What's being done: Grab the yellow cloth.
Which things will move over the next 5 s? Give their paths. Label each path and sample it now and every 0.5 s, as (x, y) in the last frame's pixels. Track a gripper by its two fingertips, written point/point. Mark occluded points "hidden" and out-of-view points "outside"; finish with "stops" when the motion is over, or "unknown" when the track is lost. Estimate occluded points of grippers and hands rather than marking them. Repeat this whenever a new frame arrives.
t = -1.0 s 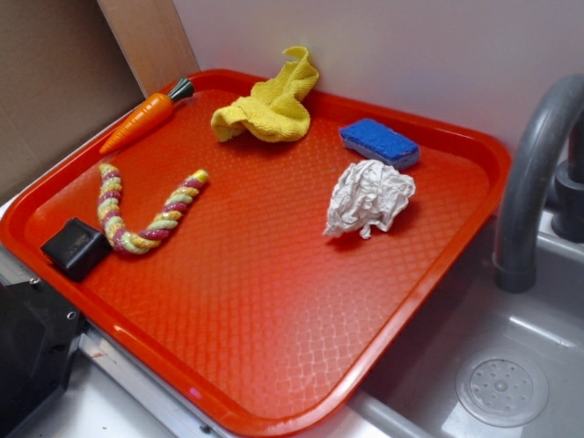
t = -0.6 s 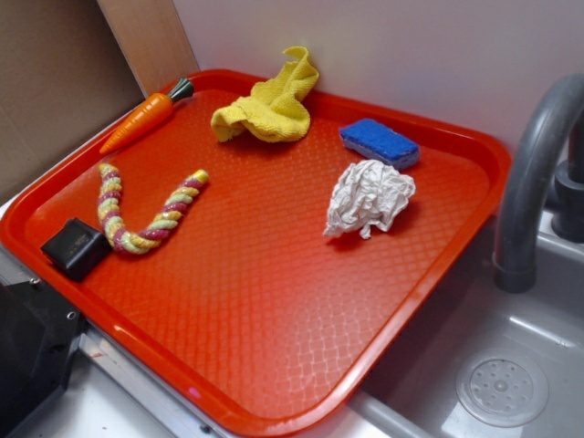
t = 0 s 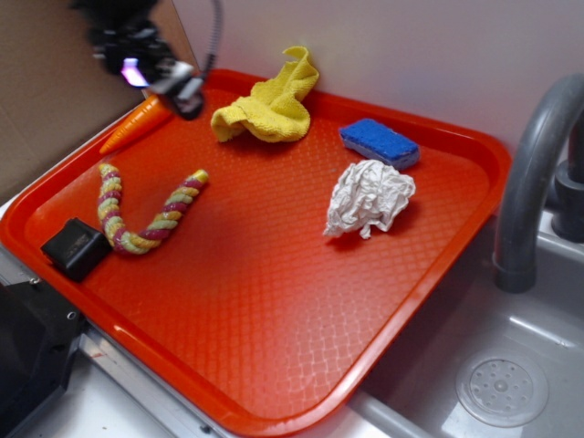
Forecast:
robot's right gripper: (147, 80)/(187, 99) (249, 74)/(286, 92) (228, 84)/(261, 104) (211, 78)/(225, 87) (186, 46)/(201, 52) (176, 41)/(213, 57) (179, 56)/(219, 77) (231, 107)/(266, 130) (242, 99)/(276, 118) (243, 105)/(278, 123) (250, 107)/(283, 122)

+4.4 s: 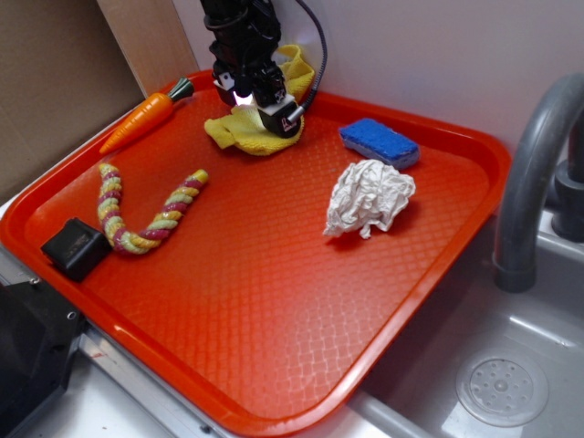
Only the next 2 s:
yellow cloth: (266, 111) (270, 109) (274, 107) (267, 108) (254, 110)
robot's right gripper: (242, 105)/(277, 123) (248, 106)/(283, 123) (255, 109)/(277, 119) (257, 111)/(270, 117) (238, 111)/(249, 117)

